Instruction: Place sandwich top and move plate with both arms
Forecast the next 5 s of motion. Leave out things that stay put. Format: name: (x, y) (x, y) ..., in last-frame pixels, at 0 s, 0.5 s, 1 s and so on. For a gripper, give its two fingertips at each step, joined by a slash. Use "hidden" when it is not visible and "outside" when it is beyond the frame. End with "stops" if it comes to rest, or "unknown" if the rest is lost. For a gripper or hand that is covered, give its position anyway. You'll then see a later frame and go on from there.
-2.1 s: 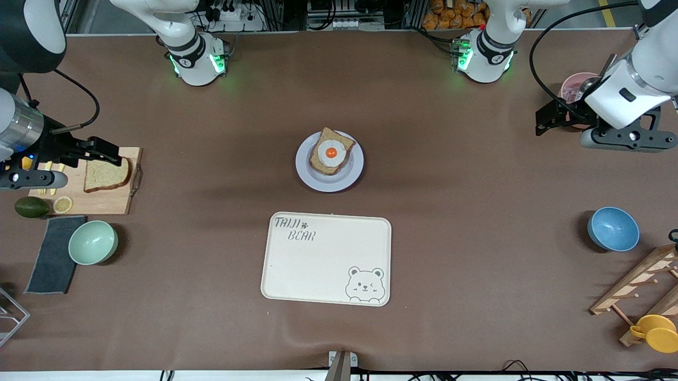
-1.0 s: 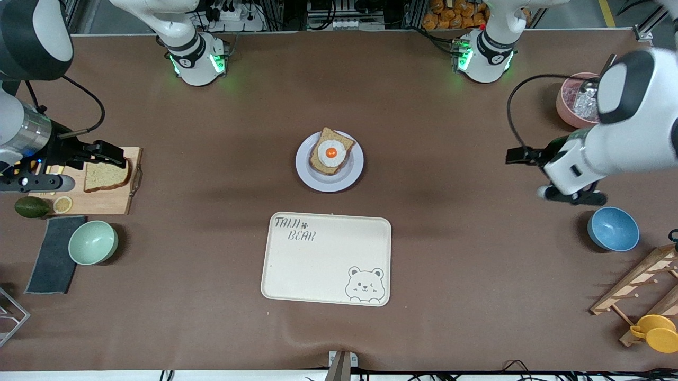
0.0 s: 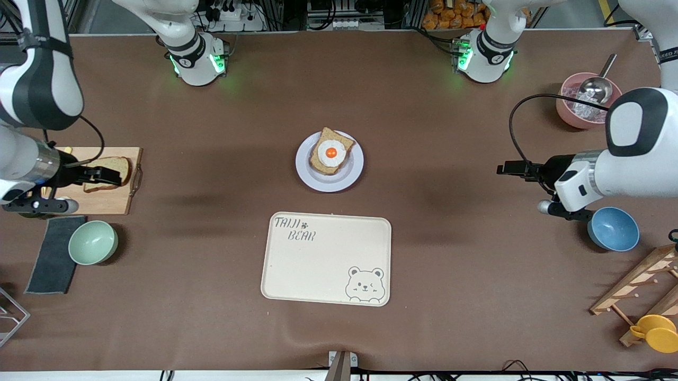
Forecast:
plain bread slice: (107, 174) (107, 174) (107, 174) (107, 174) (107, 174) (107, 174) (107, 174) (107, 174) (109, 176) (127, 180) (164, 182)
robot's left gripper: (498, 171)/(524, 177) (485, 176)/(505, 184) (459, 182)/(477, 191) (460, 182)/(479, 191) (458, 183)/(476, 191) stops
robot's right gripper: (83, 181)/(118, 182) (49, 177)/(79, 174) (54, 181)/(75, 176) (73, 182)/(85, 177) (79, 182)/(89, 178) (81, 181)/(85, 180) (82, 182)/(88, 180) (86, 182)/(91, 180) (89, 183)/(90, 182) (102, 188)/(103, 188) (143, 191)/(144, 191)

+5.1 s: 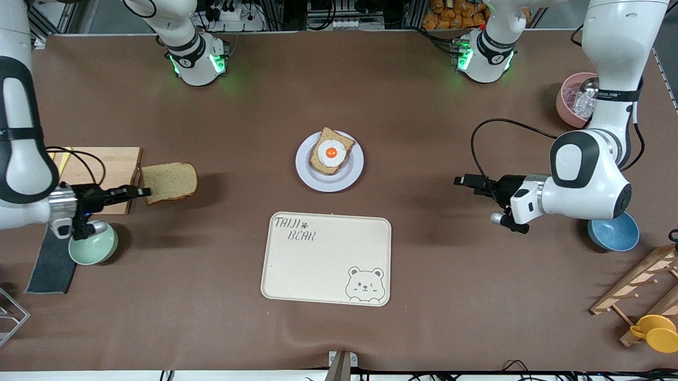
plain bread slice: (168, 182) (216, 180) (250, 172) (285, 165) (309, 158) (321, 151) stops
robot's left gripper: (455, 182)/(473, 190) (455, 181)/(473, 190) (455, 181)/(473, 190) (454, 181)/(472, 190) (454, 181)/(472, 190) (454, 182)/(472, 190) (454, 182)/(472, 190) (453, 182)/(470, 190) (418, 185)/(434, 191) (375, 176)/(393, 185) (355, 160)/(372, 172)
robot's right gripper: (149, 192)/(150, 191) (196, 189)/(197, 189) (239, 180)/(240, 180) (261, 172)/(262, 172) (291, 160)/(292, 160) (302, 153)/(303, 153) (308, 149)/(311, 149) (290, 156)/(306, 159) (253, 174)/(269, 176) (185, 178)/(204, 179) (127, 185)/(154, 187)

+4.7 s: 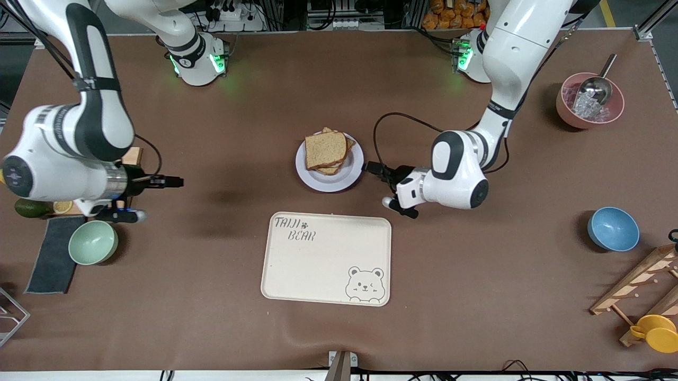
plain bread slice: (325, 150) (325, 150) (325, 150) (325, 150) (325, 149) (327, 148) (326, 155) (324, 169) (323, 188) (323, 211) (325, 239)
round lavender plate: (329, 161) (329, 161) (329, 161) (329, 161) (329, 160) (330, 160) (331, 166) (331, 181) (331, 198) (333, 220) (337, 246)
toast with fried egg: (332, 151) (332, 151) (332, 151) (332, 151) (332, 151) (333, 151) (332, 156) (331, 170) (330, 188) (330, 209) (331, 235)
robot's left gripper: (362, 168)/(381, 178) (355, 162)/(370, 174) (350, 163)/(364, 176) (345, 158)/(359, 171) (350, 164)/(355, 169) (351, 164)/(352, 165) (352, 168)/(354, 169) (349, 175)/(350, 176) (350, 190)/(351, 191) (355, 214)/(357, 214) (360, 234)/(361, 234)
robot's right gripper: (161, 181)/(183, 182) (104, 184)/(130, 185) (45, 166)/(82, 162) (20, 146)/(63, 140) (19, 149)/(63, 145) (18, 151)/(63, 146) (16, 151)/(61, 146) (20, 151)/(64, 147) stops

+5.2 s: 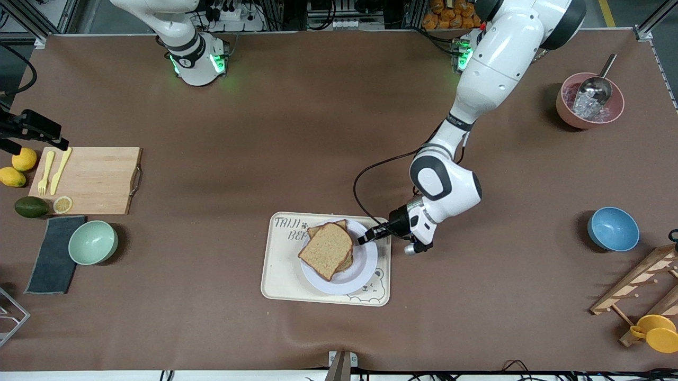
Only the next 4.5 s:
plain bread slice: (326, 251) (316, 255) stops
round lavender plate: (339, 257) (329, 261) stops
toast with fried egg: (332, 247) (320, 251) stops
robot's left gripper: (359, 242)/(360, 242) (348, 246)/(349, 246) (345, 251)/(355, 249) (362, 263)/(378, 259) (404, 257)/(424, 255) (438, 233)/(460, 238) (476, 197)/(504, 203) (519, 172)/(555, 176) (525, 155)/(565, 162) (529, 141)/(569, 148)

